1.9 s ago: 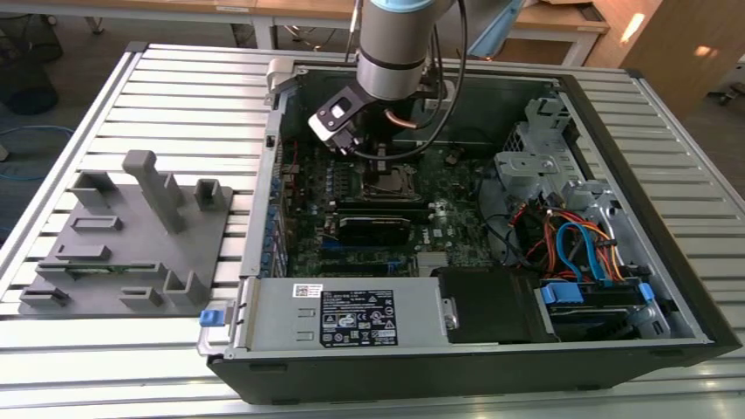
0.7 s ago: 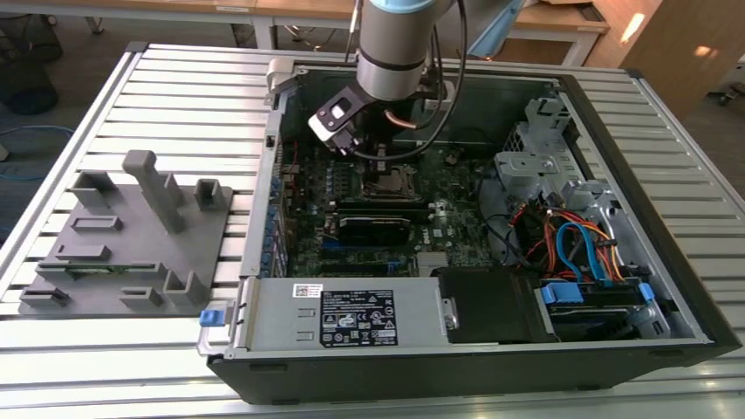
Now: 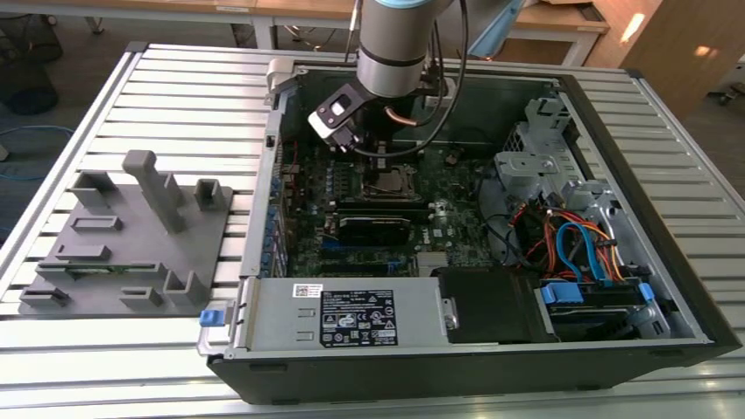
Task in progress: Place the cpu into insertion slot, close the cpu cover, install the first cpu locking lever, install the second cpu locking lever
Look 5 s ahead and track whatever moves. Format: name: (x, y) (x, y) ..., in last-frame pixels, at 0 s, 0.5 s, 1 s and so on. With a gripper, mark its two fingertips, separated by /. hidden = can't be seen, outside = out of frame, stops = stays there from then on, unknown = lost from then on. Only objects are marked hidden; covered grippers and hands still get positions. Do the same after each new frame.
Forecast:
gripper: (373, 181)/(373, 181) (372, 181)/(372, 181) (371, 182)/(371, 182) (371, 183)/(371, 183) (371, 183)/(371, 183) (371, 181)/(371, 181) (373, 181)/(373, 181) (379, 181)/(379, 181) (386, 181)/(386, 181) stops

